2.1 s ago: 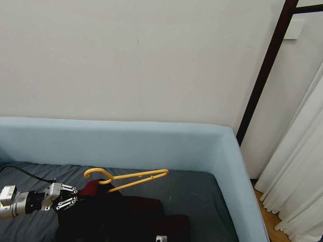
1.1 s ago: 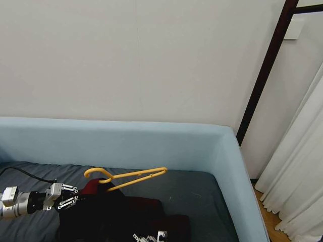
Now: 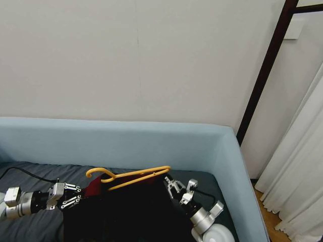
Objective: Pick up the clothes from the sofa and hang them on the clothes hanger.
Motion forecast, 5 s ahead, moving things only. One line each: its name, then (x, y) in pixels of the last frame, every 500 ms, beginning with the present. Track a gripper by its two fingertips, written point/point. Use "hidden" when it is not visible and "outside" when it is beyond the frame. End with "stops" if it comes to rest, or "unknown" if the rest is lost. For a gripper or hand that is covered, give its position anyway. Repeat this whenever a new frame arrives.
dark red shirt: (125, 212) (129, 206) (129, 205) (128, 203) (130, 202) (141, 201) (145, 199) (143, 202) (140, 206) (135, 205) (131, 210)
yellow clothes hanger: (118, 181) (104, 178) (110, 176) (116, 173) (122, 171) (130, 167) (133, 166) (136, 172) (136, 178) (130, 177) (125, 187)
robot's left gripper: (96, 191)/(96, 192) (96, 188)/(96, 188) (97, 187)/(97, 187) (97, 186)/(97, 187) (98, 183)/(98, 183) (109, 181)/(109, 182) (116, 179)/(116, 179) (117, 191)/(117, 191) (119, 190)/(119, 190) (110, 187)/(110, 187) (104, 196)/(104, 196)
robot's right gripper: (163, 172)/(163, 172) (165, 163)/(165, 163) (173, 159)/(173, 159) (183, 148)/(183, 148) (168, 152)/(168, 152) (149, 160)/(149, 160) (138, 186)/(138, 186) (132, 192)/(132, 192) (131, 199)/(131, 200) (145, 196)/(134, 213) (169, 174)/(154, 197)

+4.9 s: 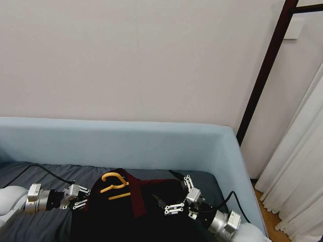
dark red shirt: (132, 210) (130, 213) (132, 216) (135, 218) (138, 215) (151, 195) (172, 181) (188, 173) (189, 173) (185, 170) (178, 170)
yellow clothes hanger: (125, 187) (124, 190) (130, 195) (136, 200) (139, 196) (147, 162) (166, 136) (184, 119) (183, 118) (179, 114) (173, 115)
robot's left gripper: (105, 197)/(105, 197) (103, 198)/(103, 199) (109, 200)/(109, 200) (115, 201)/(115, 202) (115, 196)/(115, 199) (93, 144)/(94, 160) (94, 128)/(105, 143) (127, 153)/(143, 165) (158, 174)/(177, 191) (163, 161)/(182, 173) (166, 149)/(181, 158)
robot's right gripper: (169, 172)/(154, 193) (166, 182)/(155, 206) (162, 183)/(153, 201) (159, 202)/(157, 210) (159, 206)/(159, 208) (163, 179)/(162, 181) (188, 151)/(186, 153) (207, 132)/(205, 133) (204, 134)/(202, 134) (198, 129)/(197, 129) (193, 132)/(191, 132)

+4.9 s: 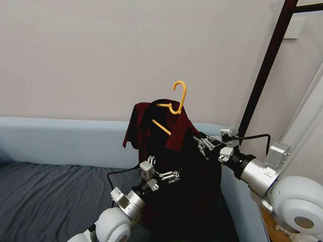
dark red shirt: (178, 170) (178, 170) (178, 166) (184, 157) (194, 157) (194, 163) (192, 162) (190, 162) (191, 162) (191, 163) (191, 167)
yellow clothes hanger: (173, 115) (174, 116) (175, 111) (182, 95) (188, 91) (184, 100) (184, 101) (183, 101) (183, 104) (183, 106) (183, 110)
robot's left gripper: (166, 149)/(184, 158) (163, 147)/(169, 150) (156, 127)/(156, 127) (165, 106)/(165, 106) (173, 115)/(173, 115) (167, 125)/(171, 127) (143, 139)/(155, 149) (144, 125)/(161, 130) (157, 120)/(163, 121) (158, 111)/(158, 111) (176, 104)/(177, 104)
robot's right gripper: (192, 132)/(191, 132) (192, 133)/(191, 133) (191, 130)/(189, 131) (204, 108)/(202, 108) (207, 111)/(206, 111) (205, 117)/(203, 117) (207, 108)/(205, 108) (204, 116)/(202, 116) (204, 117)/(202, 117) (204, 120)/(202, 120) (201, 126)/(200, 126)

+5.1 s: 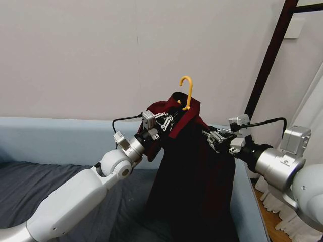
dark red shirt: (191, 168) (195, 166) (193, 157) (216, 133) (269, 118) (281, 113) (288, 117) (285, 116) (280, 109) (275, 101) (270, 98)
yellow clothes hanger: (183, 111) (185, 107) (190, 98) (228, 70) (290, 45) (312, 32) (319, 41) (313, 48) (307, 44) (301, 41) (295, 39)
robot's left gripper: (182, 108)/(182, 108) (180, 119)/(180, 119) (165, 114)/(171, 117) (143, 123)/(157, 131) (129, 126)/(146, 133) (128, 129)/(145, 137) (127, 131)/(145, 139) (128, 133)/(145, 140) (126, 133)/(143, 140) (120, 132)/(137, 138) (119, 133)/(137, 139)
robot's right gripper: (202, 126)/(200, 127) (203, 122)/(202, 122) (209, 113)/(208, 113) (236, 90)/(234, 90) (307, 58)/(304, 59) outside outside (299, 56)/(296, 56) (305, 39)/(302, 39) (302, 34)/(299, 34) (299, 41)/(296, 41)

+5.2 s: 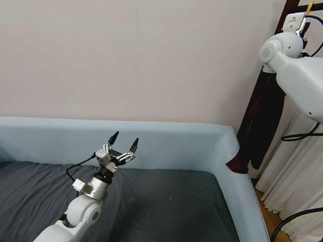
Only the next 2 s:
robot's left gripper: (118, 133)/(136, 139) (115, 138)/(133, 144) (102, 160)/(122, 162) (93, 181)/(115, 180) (103, 193)/(127, 190)
robot's right gripper: (296, 40)/(294, 40) (298, 39)/(280, 39) (264, 84)/(238, 85) (225, 150)/(204, 156) (261, 193)/(234, 191)

